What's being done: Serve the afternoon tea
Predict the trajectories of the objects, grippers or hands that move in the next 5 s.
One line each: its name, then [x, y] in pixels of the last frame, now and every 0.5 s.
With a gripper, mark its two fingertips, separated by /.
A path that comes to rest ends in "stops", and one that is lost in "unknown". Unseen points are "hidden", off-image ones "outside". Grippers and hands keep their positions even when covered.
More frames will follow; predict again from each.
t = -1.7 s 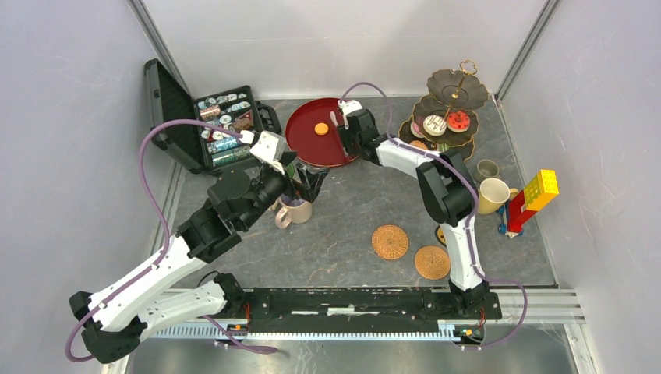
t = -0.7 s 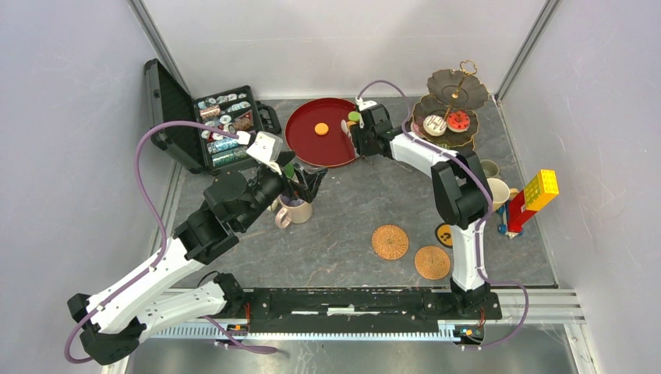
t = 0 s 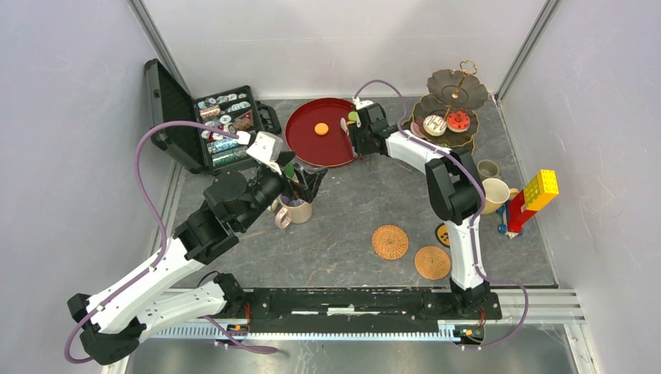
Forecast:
white-tipped serving tongs: [351, 137] [353, 137] [369, 122] [396, 96] [443, 96] [450, 100] [445, 103] [440, 101] [397, 108] [356, 125] [353, 129]
orange macaron: [350, 125] [349, 123] [363, 105] [391, 74] [441, 77] [448, 82] [439, 88] [434, 92] stops
robot's right gripper: [355, 150]/[368, 147] [356, 152]/[366, 149] [357, 140]/[368, 138] [393, 116]/[406, 114] [440, 119]/[453, 120] [440, 120]/[453, 121] [436, 121]/[452, 122] [437, 121]/[453, 122] [386, 117]/[401, 114] [348, 144]/[363, 144] [352, 139]/[367, 139]

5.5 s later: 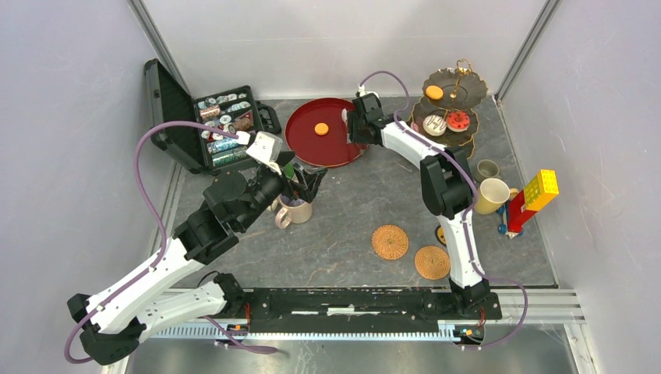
white-tipped serving tongs: [352, 129] [354, 132] [354, 130] [355, 129] [371, 131] [445, 102] [480, 103] [489, 101] [485, 105] [489, 105] [472, 96]
green macaron: hidden hidden hidden [350, 115] [359, 110] [442, 69] [482, 74] [491, 75] [487, 81] [477, 87] [469, 91]
robot's right gripper: [352, 139]/[367, 139] [353, 140]/[366, 139] [355, 139]/[366, 137] [356, 142]/[366, 140] [369, 147]/[380, 144] [434, 125]/[449, 124] [475, 128]/[489, 130] [485, 116]/[496, 119] [476, 121]/[486, 125] [474, 122]/[488, 126] [491, 113]/[506, 117]

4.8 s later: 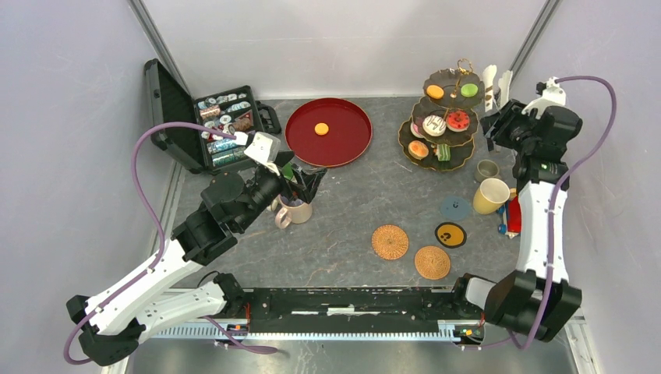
white-tipped serving tongs: [494, 103] [429, 82] [340, 123] [335, 135] [333, 140] [336, 141] [342, 138] [359, 129] [411, 115] [459, 110] [458, 117]
orange macaron: [321, 129] [321, 129] [321, 129] [323, 128] [325, 127] [328, 124] [332, 119] [346, 104] [404, 86] [460, 80] [459, 91]
robot's right gripper: [483, 119]/[497, 123] [438, 93]/[453, 90] [341, 138]/[354, 132] [331, 150]/[345, 145] [332, 154]/[346, 150] [336, 154]/[346, 151] [344, 151]/[354, 147] [358, 146]/[369, 142] [427, 117]/[441, 115] [456, 132]/[470, 131] [455, 137]/[469, 136]

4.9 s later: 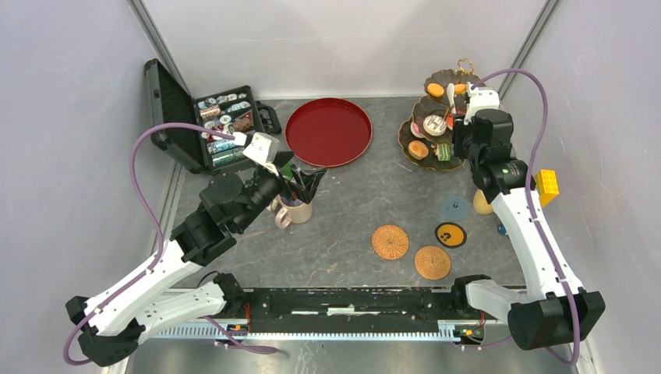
white-tipped serving tongs: [459, 117] [456, 121] [455, 107] [351, 126] [331, 134] [331, 138] [332, 143] stops
orange macaron: [460, 89] [453, 102] stops
robot's right gripper: [455, 137]/[469, 137] [452, 139]/[471, 138] [448, 129]/[466, 127] [351, 144]/[363, 139] [332, 147]/[346, 143] [331, 156]/[346, 151] [332, 156]/[352, 148] [373, 172]/[389, 165] [394, 223]/[395, 222] [393, 239]/[393, 239] [390, 240]/[390, 240]

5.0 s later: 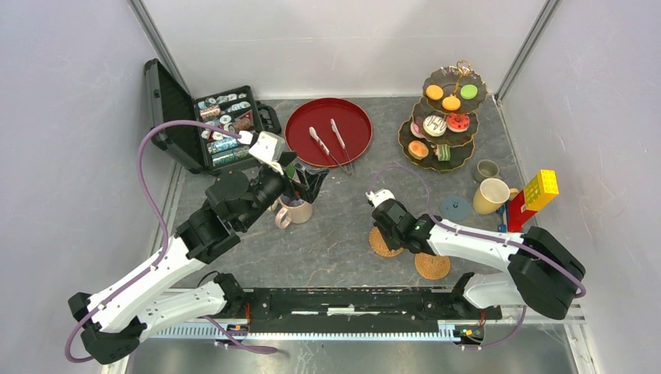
round woven coaster: [386, 240] [380, 221] [384, 193] [384, 183] stops
pale pink mug: [294, 208] [294, 208] [294, 208] [294, 208] [294, 208] [294, 208] [294, 209] [305, 209] [335, 197] [372, 177] [388, 170]
robot's right gripper: [390, 239]/[390, 239] [386, 219]/[386, 219] [388, 188]/[388, 188] [386, 178]/[389, 178] [361, 156]/[386, 151] [300, 197]/[321, 196] [297, 197]/[313, 201] [316, 198]/[319, 199] [362, 182]/[364, 181] [405, 162]/[407, 162] [402, 164]/[404, 164]

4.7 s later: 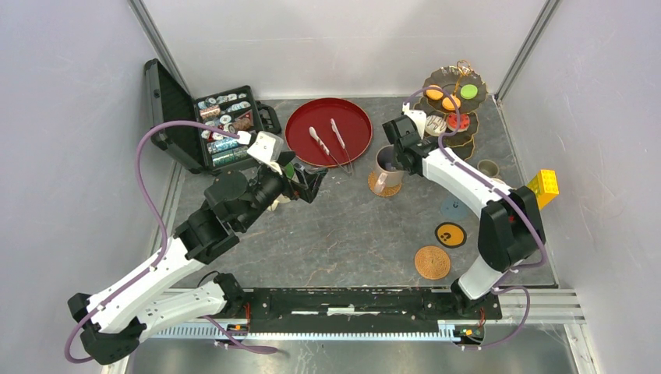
round woven coaster: [433, 262] [433, 262] [433, 262] [433, 262] [433, 262] [433, 262] [433, 262] [432, 267] [429, 264] [417, 238] [419, 205]
robot's right gripper: [404, 162]/[406, 162] [400, 165]/[402, 165] [402, 164]/[404, 164] [402, 166]/[404, 167] [402, 147]/[418, 149] [437, 224]/[440, 225] [434, 257]/[434, 257] [435, 262]/[435, 262] [432, 264]/[432, 264] [417, 233]/[417, 233] [421, 199]/[421, 199]

